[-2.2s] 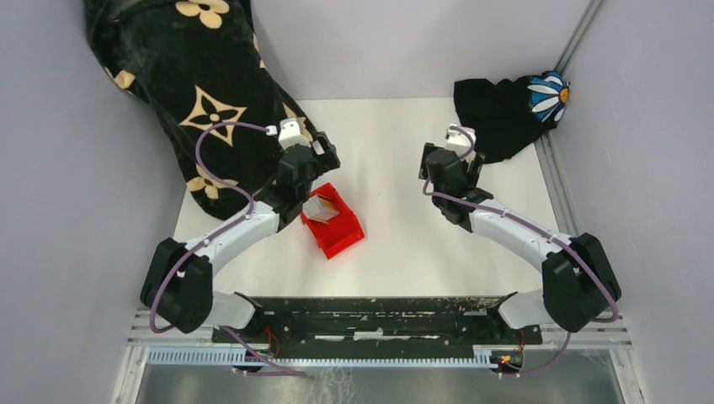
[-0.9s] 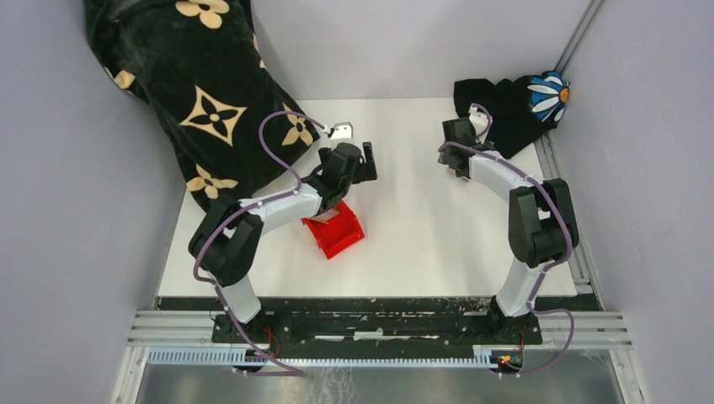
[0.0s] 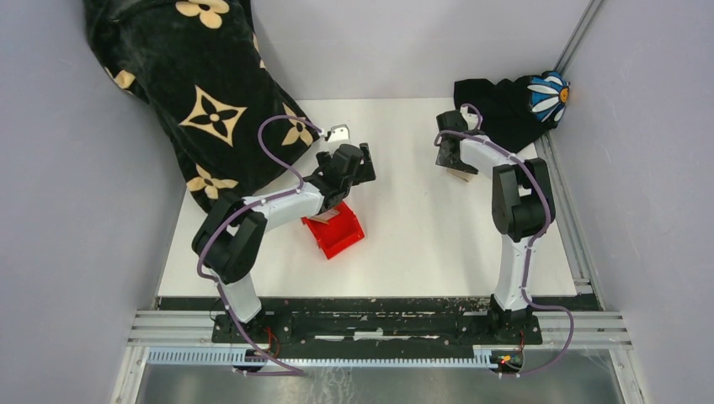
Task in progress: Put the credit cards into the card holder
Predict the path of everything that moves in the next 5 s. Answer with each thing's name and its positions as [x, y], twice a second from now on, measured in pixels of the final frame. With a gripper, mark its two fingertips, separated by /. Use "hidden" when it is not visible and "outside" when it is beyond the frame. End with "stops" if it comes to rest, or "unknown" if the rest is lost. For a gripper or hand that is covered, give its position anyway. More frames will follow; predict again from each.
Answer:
red plastic bin: [331, 221] [331, 221] [331, 221] [331, 221] [331, 221] [331, 221] [331, 221] [333, 218] [339, 212] [346, 206] [348, 203]
tan card holder: [463, 167] [463, 168] [464, 170] [464, 172] [463, 177] [462, 180] [460, 182] [460, 182] [460, 182] [460, 182] [451, 195]
gold credit card: hidden hidden hidden [326, 205] [326, 205] [326, 205] [326, 205] [328, 202] [336, 196] [344, 190] hidden
grey stack of cards: [319, 209] [319, 209] [319, 209] [319, 209] [319, 209] [318, 208] [317, 208] [317, 204] [325, 198] [334, 192] [336, 189]
robot's left gripper: [341, 171]/[368, 166] [341, 171]/[368, 166] [306, 182]/[330, 165] [289, 221]/[309, 202] [291, 227]/[307, 208] [300, 226]/[315, 209] [309, 230]/[320, 221] [314, 230]/[318, 227] [323, 222]/[326, 220] [329, 214]/[332, 212] [334, 203]/[336, 201]
robot's right gripper: [451, 164]/[474, 170] [452, 164]/[474, 168] [452, 168]/[474, 171] [453, 175]/[475, 179] [451, 182]/[471, 186] [447, 187]/[468, 190] [446, 185]/[468, 188] [459, 171]/[481, 175] [459, 163]/[479, 168] [461, 164]/[480, 170] [458, 172]/[476, 180]

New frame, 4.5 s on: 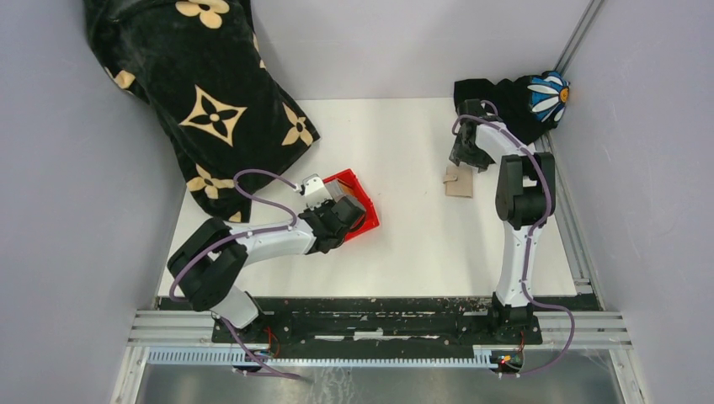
tan card holder: [460, 182] [451, 195] [443, 208] [438, 215] [436, 217] [434, 216] [429, 215] stops
robot's left gripper: [328, 214]/[332, 212] [334, 203]/[336, 201] [333, 203]/[335, 201] [332, 207]/[335, 205] [331, 211]/[339, 206] [330, 213]/[342, 205] [334, 211]/[346, 203] [357, 214]/[367, 212] [401, 207]/[403, 207] [415, 192]/[416, 192] [426, 190]/[427, 190]
robot's right gripper: [461, 164]/[480, 170] [458, 172]/[476, 180] [438, 187]/[456, 196] [416, 191]/[435, 199] [437, 175]/[459, 183] [447, 208]/[468, 219] [440, 207]/[459, 220] [444, 201]/[464, 212] [455, 222]/[458, 223] [443, 230]/[443, 230] [433, 226]/[433, 226]

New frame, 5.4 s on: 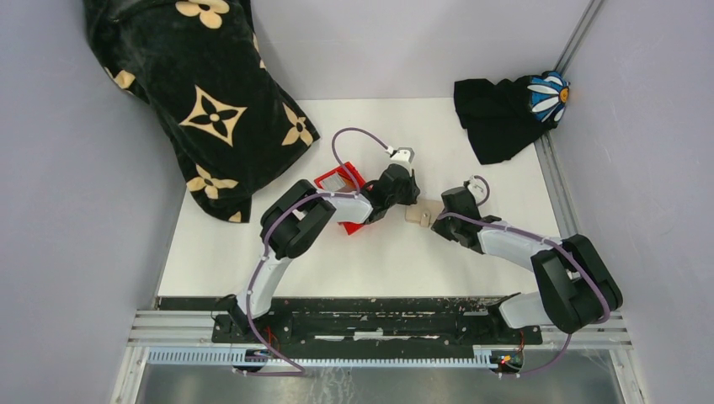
robot's left gripper: [418, 191]/[419, 191] [416, 190]/[416, 190] [411, 193]/[411, 193] [407, 200]/[407, 200] [403, 209]/[403, 209] [400, 216]/[400, 216] [389, 207]/[392, 208] [344, 187]/[362, 183] [308, 205]/[327, 196] [291, 215]/[307, 203] [292, 212]/[305, 200]
robot's right gripper: [435, 226]/[435, 226] [438, 223]/[438, 223] [442, 216]/[442, 216] [444, 210]/[444, 210] [438, 203]/[438, 203] [429, 197]/[429, 197] [435, 180]/[437, 180] [407, 137]/[431, 137] [347, 146]/[374, 132] [336, 147]/[358, 132] [339, 165]/[348, 159]

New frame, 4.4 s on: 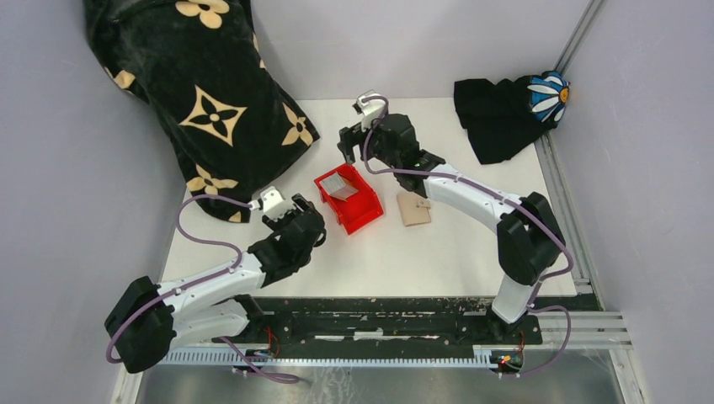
gold credit card: [345, 183] [345, 183] [345, 183] [345, 183] [345, 183] [346, 183] [348, 182] [357, 179] [375, 191] [391, 234] [391, 245]
robot's left gripper: [292, 214]/[309, 202] [291, 212]/[305, 200] [298, 216]/[310, 204] [302, 213]/[314, 201] [313, 210]/[323, 199] [317, 208]/[326, 198] [317, 207]/[326, 197] [314, 200]/[325, 191] [327, 185]/[341, 181] [364, 208]/[373, 215] [378, 239]/[382, 249]
robot's right gripper: [339, 144]/[363, 129] [336, 161]/[347, 155] [336, 173]/[351, 164] [335, 178]/[347, 173] [337, 177]/[344, 175] [337, 177]/[342, 176] [335, 174]/[338, 174] [354, 171]/[354, 171] [378, 180]/[378, 180] [395, 226]/[395, 226] [398, 236]/[398, 236]

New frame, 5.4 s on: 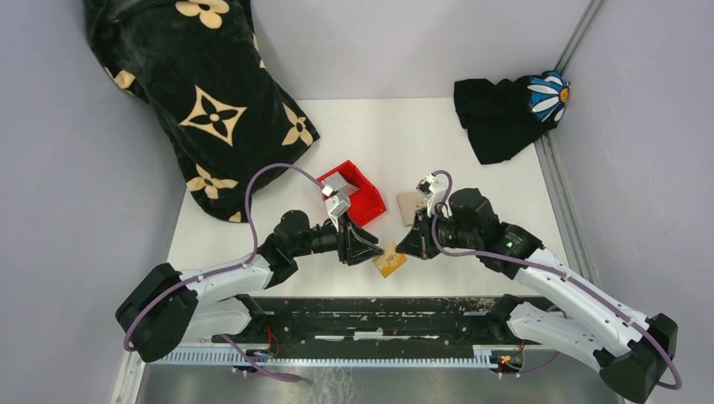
gold credit card: [389, 260] [387, 262] [389, 257] [393, 237] [399, 217] [398, 207] [399, 204] [406, 197] [412, 195] [413, 201] hidden
robot's left gripper: [379, 240]/[383, 251] [382, 251]/[384, 258] [385, 261]/[385, 261] [390, 237]/[390, 237] [395, 212]/[395, 212] [395, 207]/[395, 207] [396, 202]/[396, 202] [394, 203]/[395, 202] [391, 215]/[393, 214] stops
robot's right gripper: [396, 249]/[396, 249] [391, 250]/[391, 250] [393, 248]/[393, 248] [397, 227]/[410, 221] [398, 222]/[412, 219] [403, 207]/[411, 208] [399, 204]/[400, 204] [404, 203]/[404, 203] [414, 198]/[414, 198] [414, 204]/[414, 204] [419, 204]/[419, 204]

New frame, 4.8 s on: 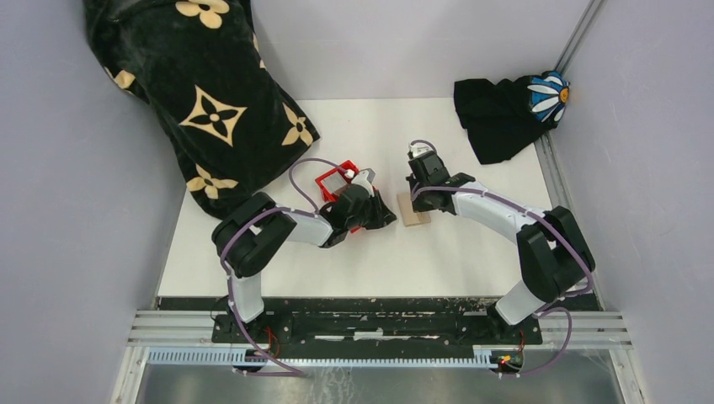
robot's right gripper: [418, 204]/[418, 204] [422, 203]/[422, 203] [426, 200]/[426, 200] [431, 199]/[431, 199] stops

